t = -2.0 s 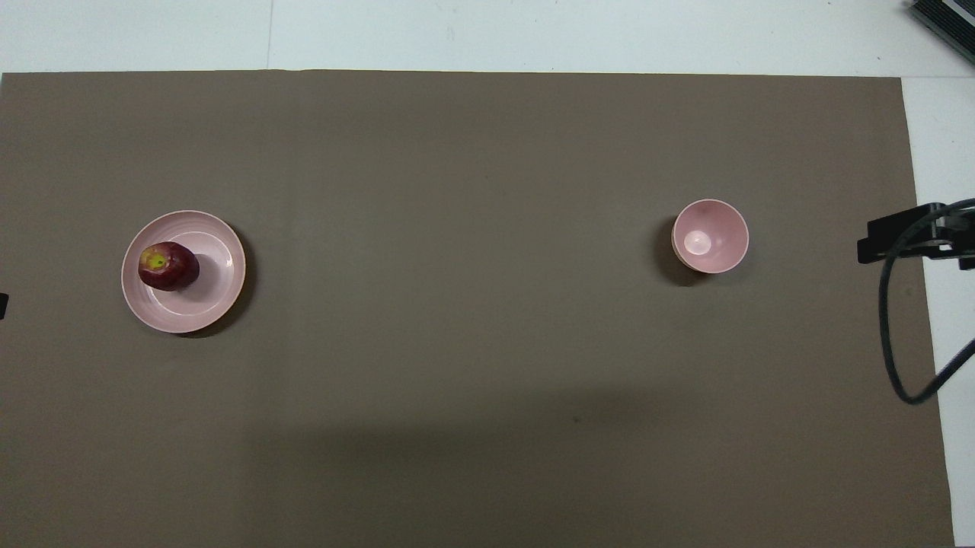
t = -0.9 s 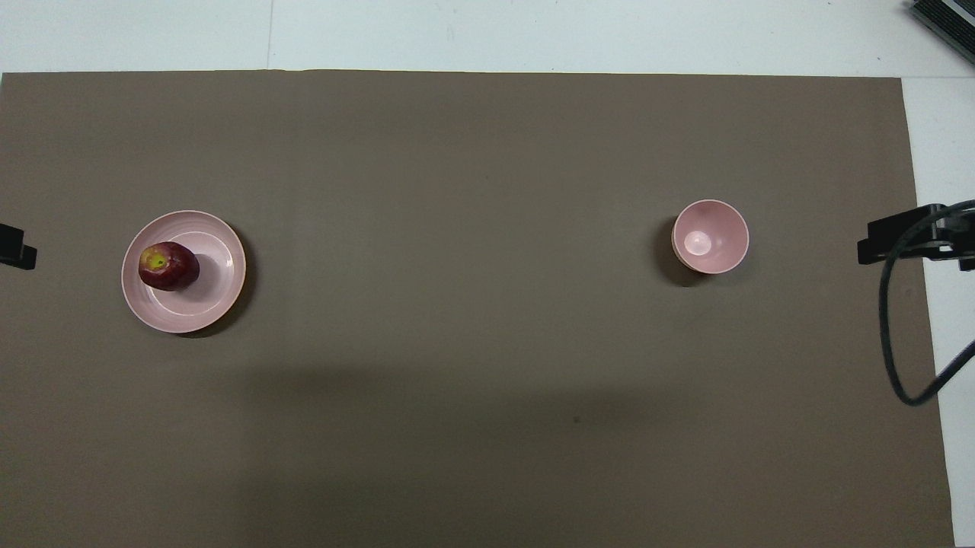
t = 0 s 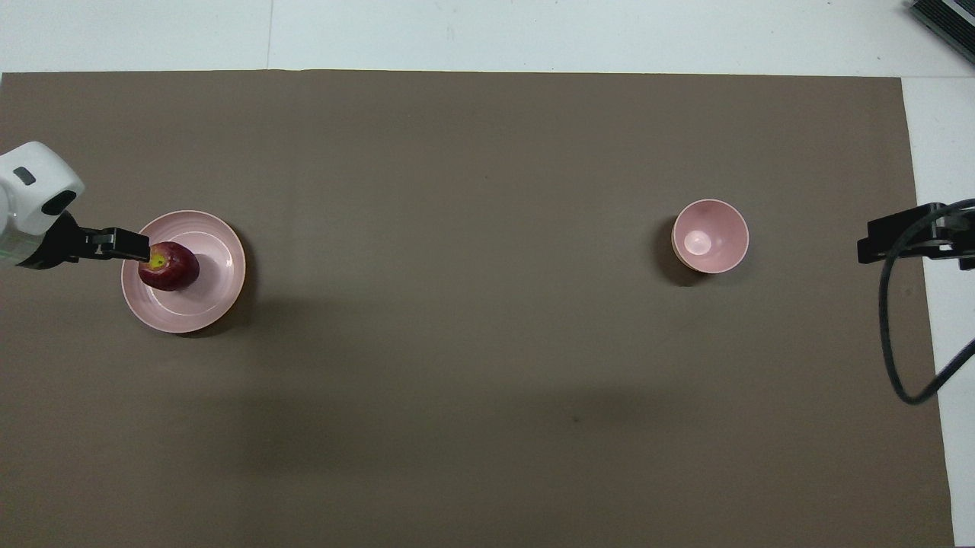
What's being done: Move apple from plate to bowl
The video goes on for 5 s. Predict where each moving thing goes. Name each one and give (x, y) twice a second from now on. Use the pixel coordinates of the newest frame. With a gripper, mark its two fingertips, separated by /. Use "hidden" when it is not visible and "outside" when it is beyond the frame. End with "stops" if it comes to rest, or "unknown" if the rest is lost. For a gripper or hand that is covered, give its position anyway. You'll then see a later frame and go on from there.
red apple: (168, 266) (168, 266) (168, 266) (165, 262) (157, 238) (198, 229) (280, 233) (335, 230) (368, 234) (404, 236) (434, 229)
robot's left gripper: (142, 254)/(75, 254) (174, 253)/(112, 253) (193, 263)/(135, 263) (192, 259)/(146, 262) (176, 227)/(126, 238) (221, 219)/(169, 226) (305, 223)/(256, 232) (359, 218)/(313, 232) (387, 210)/(346, 243) (422, 204)/(394, 255) (438, 196)/(419, 256)
robot's right gripper: (957, 257)/(863, 250) (957, 257)/(863, 250) (957, 257)/(863, 250) (957, 258)/(863, 251) (971, 259)/(877, 250) (968, 259)/(877, 249) (932, 255)/(849, 245) (865, 246)/(793, 235) (785, 241)/(723, 229) (705, 240)/(657, 221) (628, 247)/(587, 237)

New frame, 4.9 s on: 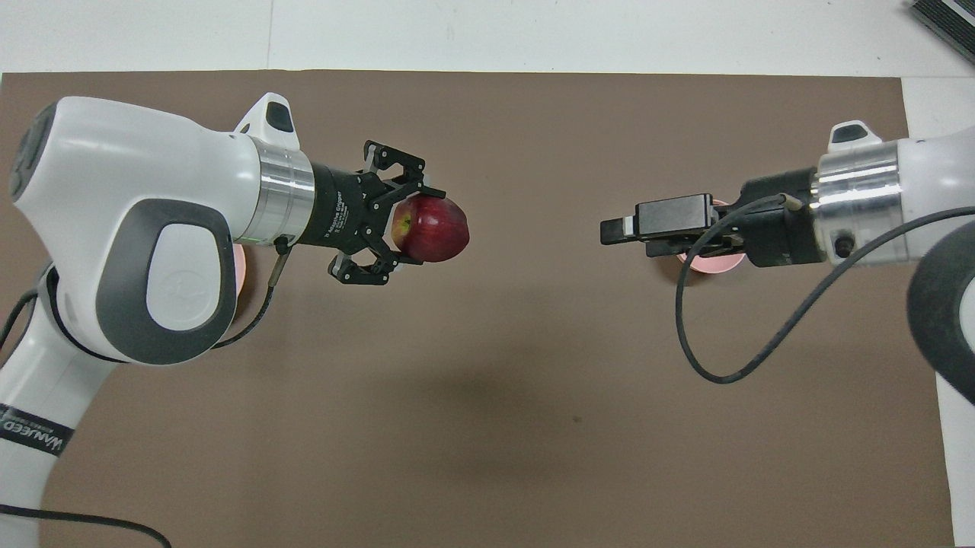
red apple: (431, 228) (448, 234) (474, 227) (484, 230) (486, 233) (477, 239) (477, 240) (479, 241) (483, 240) (521, 235) (605, 240)
robot's left gripper: (438, 194)/(418, 254) (452, 200)/(439, 263) (477, 188)/(466, 257) (487, 192)/(475, 262) (492, 196)/(479, 267) (480, 201)/(464, 271) (480, 202)/(464, 272) (483, 204)/(466, 274) (495, 203)/(472, 288) (481, 204)/(456, 286) (391, 193)/(366, 267)
robot's right gripper: (644, 245)/(603, 232) (577, 246)/(533, 243) (533, 244)/(490, 236) (528, 234)/(487, 219) (518, 239)/(472, 222) (506, 243)/(453, 225) (504, 244)/(453, 226) (507, 246)/(456, 228) (512, 244)/(463, 225) (524, 241)/(475, 222) (623, 236)/(576, 218)

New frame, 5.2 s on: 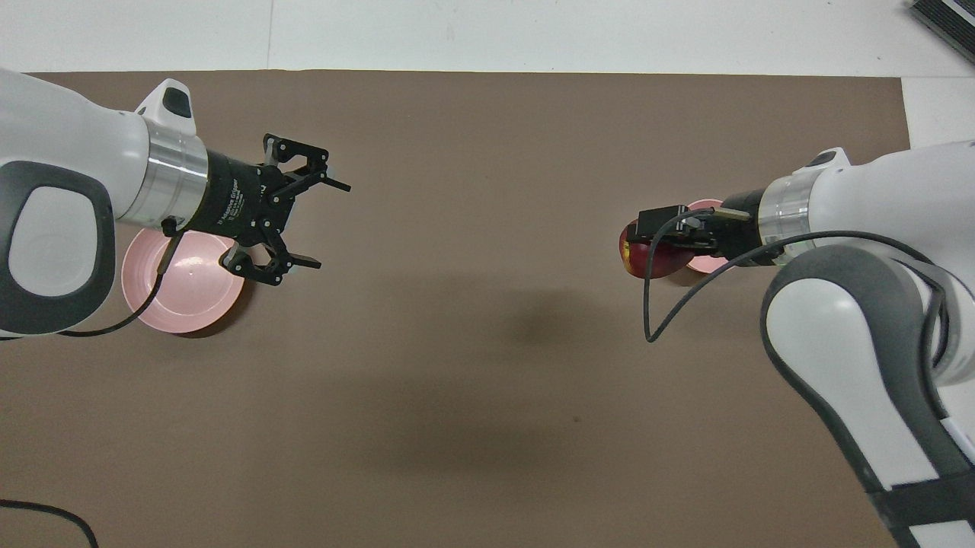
red apple: (654, 248) (708, 262) (721, 250) stops
robot's left gripper: (344, 188)/(318, 259) (269, 191)/(231, 251) (217, 194)/(163, 234) (171, 221)/(99, 232) (114, 261)/(23, 262) (83, 262)/outside (99, 264)/(8, 265) (60, 250)/outside (58, 250)/outside (46, 264)/outside (45, 263)/outside
robot's right gripper: (678, 245)/(628, 231) (739, 263)/(685, 256) (750, 246)/(696, 240) (750, 238)/(697, 232) (753, 233)/(705, 225) (755, 227)/(701, 217) (776, 205)/(716, 193) (863, 223)/(784, 209) (935, 269)/(842, 254) (941, 259)/(851, 241) (951, 257)/(861, 238)

